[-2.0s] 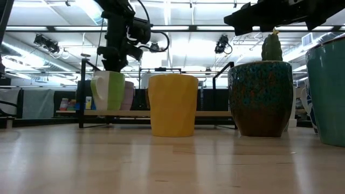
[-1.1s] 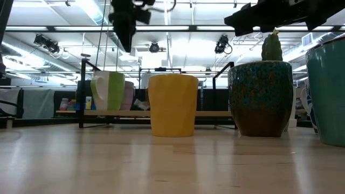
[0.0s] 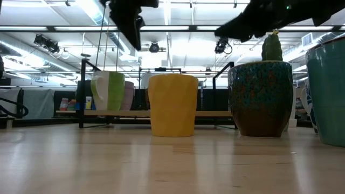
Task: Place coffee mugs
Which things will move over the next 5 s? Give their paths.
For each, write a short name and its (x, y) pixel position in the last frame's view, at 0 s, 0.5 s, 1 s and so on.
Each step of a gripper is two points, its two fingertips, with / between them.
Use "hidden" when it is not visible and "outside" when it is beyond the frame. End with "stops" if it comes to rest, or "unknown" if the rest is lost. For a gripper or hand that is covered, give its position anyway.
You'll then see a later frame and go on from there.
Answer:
yellow mug: (173, 105) (173, 105) (173, 105) (173, 105) (173, 105) (173, 105) (173, 105) (173, 105) (173, 105) (173, 95) (173, 85)
robot's left gripper: (140, 50)/(137, 48) (123, 43)/(120, 39) (131, 30)/(129, 26) (131, 32)/(131, 28) (132, 37)/(132, 34) (133, 36)/(134, 34) (131, 38)/(131, 36) (130, 38)/(131, 36) (130, 38)/(132, 36) (131, 38)/(132, 36) (136, 24)/(136, 21)
robot's right gripper: (216, 33)/(214, 36) (191, 40)/(190, 43) (191, 31)/(188, 35) (202, 28)/(195, 33) (213, 35)/(197, 41) (194, 24)/(183, 31) (182, 53)/(173, 57) (179, 66)/(171, 68) (183, 75)/(174, 77) (184, 95)/(178, 93) (181, 73)/(179, 73)

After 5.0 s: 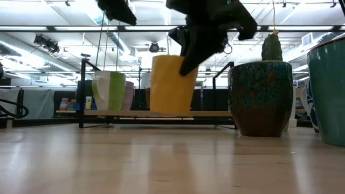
yellow mug: (173, 85) (163, 58) (163, 67) (164, 76) (165, 84) (167, 93) stops
robot's left gripper: (136, 24)/(136, 21) (127, 40)/(125, 35) (128, 34)/(127, 29) (126, 30)/(127, 25) (125, 32)/(125, 27) (125, 36)/(125, 32) (131, 41)/(132, 37) (135, 44)/(136, 41) (135, 46)/(136, 43) (142, 51)/(144, 48) (150, 51)/(150, 49)
robot's right gripper: (181, 73)/(179, 73) (171, 50)/(169, 49) (166, 60)/(165, 59) (173, 82)/(172, 82) (171, 82)/(169, 82) (171, 82)/(167, 81) (172, 69)/(168, 69) (184, 51)/(181, 54) (182, 35)/(180, 37) (190, 37)/(187, 41) (198, 44)/(194, 46)

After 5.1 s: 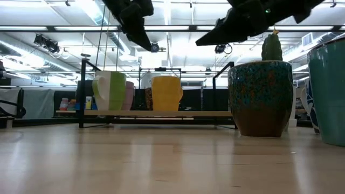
yellow mug: (167, 93) (167, 93) (167, 93) (166, 93) (165, 93) (164, 93) (159, 93) (153, 88) (152, 89) (149, 91) (148, 94)
robot's left gripper: (151, 50)/(151, 48) (152, 49)/(153, 47) (158, 63)/(157, 62) (159, 71)/(154, 71) (160, 84)/(154, 84) (157, 85)/(155, 85) (154, 85)/(153, 85) (149, 79)/(147, 79) (148, 81)/(147, 81) (148, 82)/(147, 82) (148, 85)/(148, 85)
robot's right gripper: (200, 43)/(197, 44) (209, 30)/(206, 33) (210, 33)/(205, 36) stops

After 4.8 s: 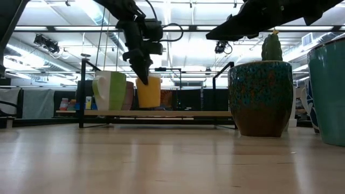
robot's left gripper: (148, 84)/(147, 84) (147, 90)/(147, 90) (147, 90)/(146, 90) (147, 90)/(144, 90) (153, 75)/(150, 75) (153, 53)/(150, 45) (90, 6)/outside outside outside outside outside
robot's right gripper: (211, 34)/(206, 38) (212, 34)/(206, 38) (212, 34)/(206, 38) (212, 34)/(206, 38) (212, 35)/(207, 39) (214, 42)/(210, 43) (211, 35)/(207, 35) (213, 27)/(204, 28) (212, 26)/(202, 28) (213, 24)/(203, 27) (213, 23)/(202, 26)

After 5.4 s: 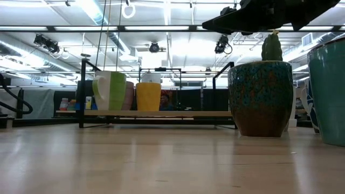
pink ribbed mug: hidden (3, 62) (44, 60) (82, 53) (122, 58) (150, 64) (151, 75) (149, 74) (144, 81) (143, 90) (141, 91)
robot's left gripper: outside outside (61, 81)/(60, 80) (95, 74)/(92, 74) (132, 66)/(130, 66) (159, 66)/(158, 67) (160, 73)/(159, 74) (166, 65)/(165, 65) (152, 82)/(151, 83) (151, 92)/(149, 92) (150, 93)/(148, 93)
robot's right gripper: (213, 23)/(202, 26) (213, 23)/(202, 26) (219, 28)/(206, 34) (224, 38)/(211, 45) (227, 34)/(212, 41) (226, 34)/(212, 41) (225, 32)/(211, 39) stops

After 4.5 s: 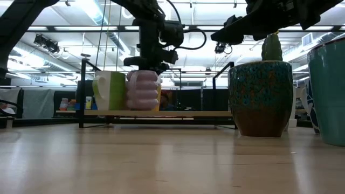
robot's left gripper: (151, 92)/(149, 92) (150, 93)/(148, 93) (151, 89)/(146, 91) (151, 77)/(145, 79) (160, 54)/(159, 54) (162, 52)/(160, 48) (161, 51)/(159, 45) (152, 61)/(149, 60) (136, 45)/(135, 43) (130, 51)/(129, 50) (131, 52)/(129, 51)
robot's right gripper: (226, 31)/(211, 38) (226, 31)/(211, 38) (226, 32)/(212, 39) (226, 32)/(212, 39) (225, 34)/(211, 41) (226, 35)/(212, 42) (227, 35)/(213, 43) (216, 31)/(209, 41) (225, 41)/(221, 49) (237, 42)/(236, 48) (262, 60)/(264, 62)

